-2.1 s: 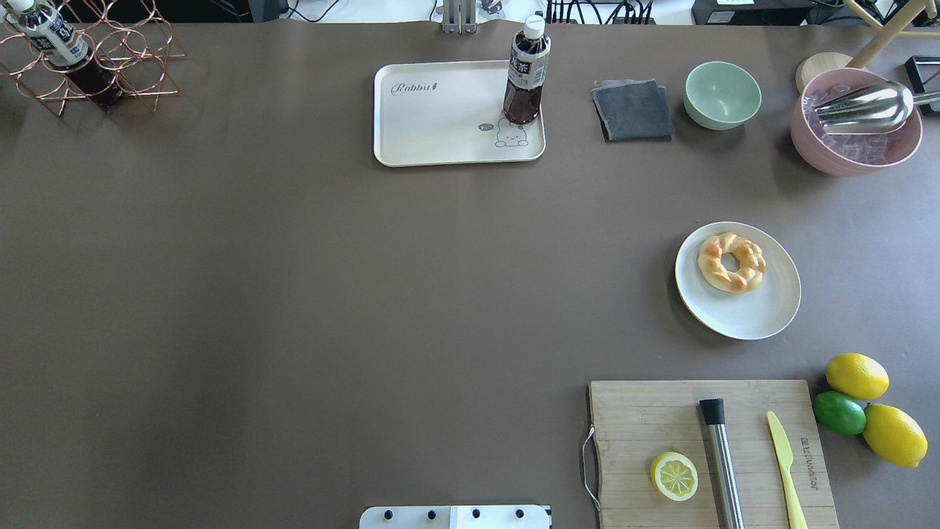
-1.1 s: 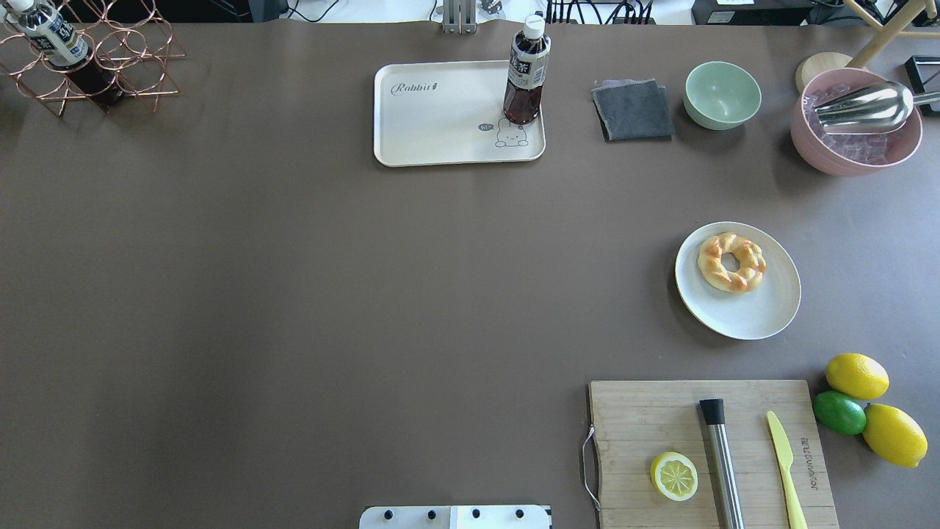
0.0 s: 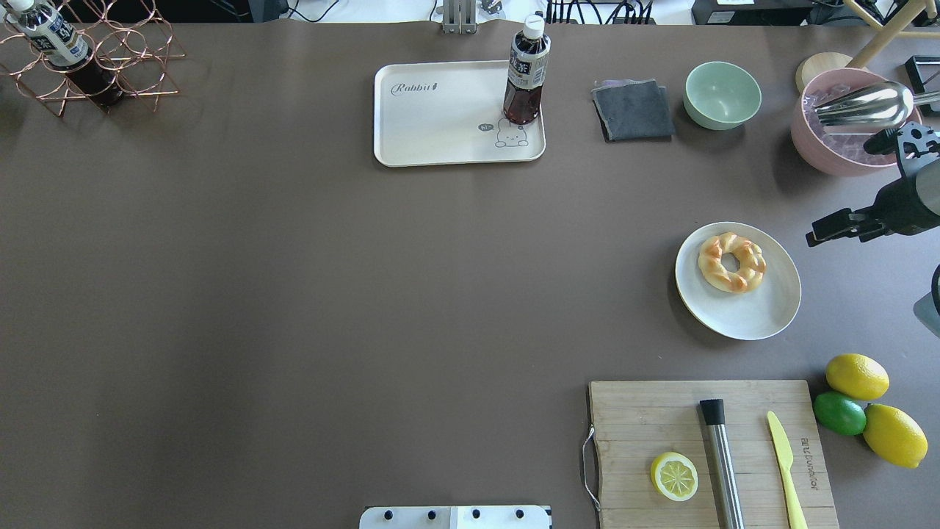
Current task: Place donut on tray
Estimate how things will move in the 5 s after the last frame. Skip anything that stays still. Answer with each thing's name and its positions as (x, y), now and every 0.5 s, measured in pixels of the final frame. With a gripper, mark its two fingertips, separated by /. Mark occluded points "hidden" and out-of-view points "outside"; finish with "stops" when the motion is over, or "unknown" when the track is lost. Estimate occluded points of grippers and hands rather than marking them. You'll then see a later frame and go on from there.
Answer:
white round plate: (737, 281) (737, 281) (736, 279) (722, 269) (708, 259) (666, 254) (587, 255) (510, 257) (490, 263) (470, 268) (456, 273)
golden twisted donut: (731, 263) (731, 263) (730, 262) (717, 251) (705, 241) (665, 236) (591, 237) (518, 238) (498, 243) (478, 248) (465, 253)
robot's left gripper: outside outside outside outside outside outside/(48, 198) (186, 222)/(242, 211) (296, 261)/(352, 248) (336, 285)/(391, 270) (359, 292)/(398, 278) (371, 293)/(394, 285)
robot's right gripper: (816, 237)/(865, 233) (784, 256)/(828, 252) (777, 265)/(812, 261) (784, 267)/(791, 266) (767, 255)/(769, 255) (709, 222)/(711, 221) (637, 228)/(639, 228) (577, 259)/(580, 259) (545, 270)/(547, 270) (528, 274)/(530, 274) (524, 275)/(527, 275)

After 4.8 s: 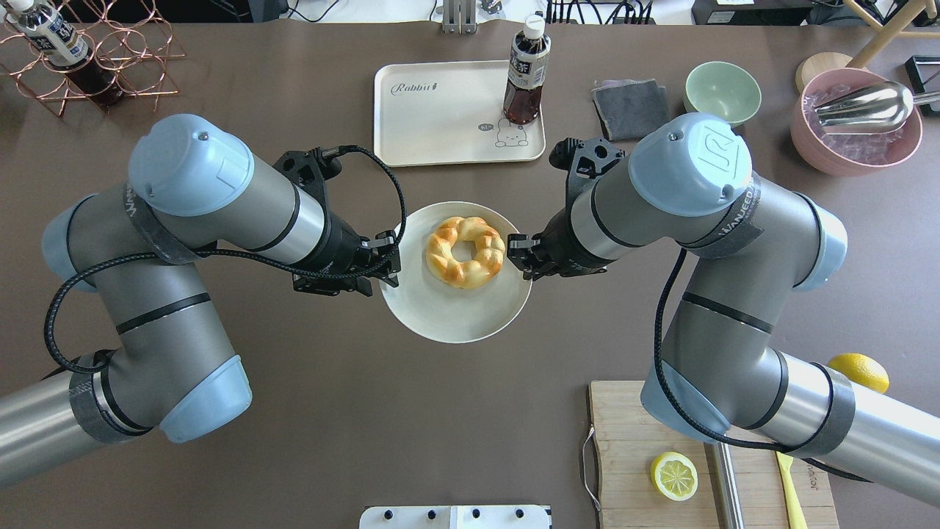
white round plate: (457, 272) (456, 275) (458, 272) (446, 233) (415, 148) (420, 119) (429, 109) stops
golden twisted donut: (466, 251) (465, 255) (467, 251) (454, 213) (419, 132) (423, 104) (433, 96) (436, 96) stops
robot's left gripper: (366, 293)/(396, 282) (384, 292)/(385, 291) (388, 289)/(390, 288) (366, 237)/(368, 236) (353, 169)/(354, 169) (373, 140)/(374, 140) (382, 134)/(383, 133) (379, 139)/(391, 132) (360, 137)/(393, 119) (253, 147)/(295, 140) (45, 150)/(102, 166)
robot's right gripper: (526, 275)/(528, 275) (523, 276)/(526, 276) (518, 276)/(529, 278) (520, 262)/(572, 271) (582, 248)/(640, 254) (694, 236)/(749, 233) (765, 239)/(819, 231) (774, 238)/(829, 231) (779, 235)/(833, 227) (832, 211)/(884, 200) (903, 198)/outside

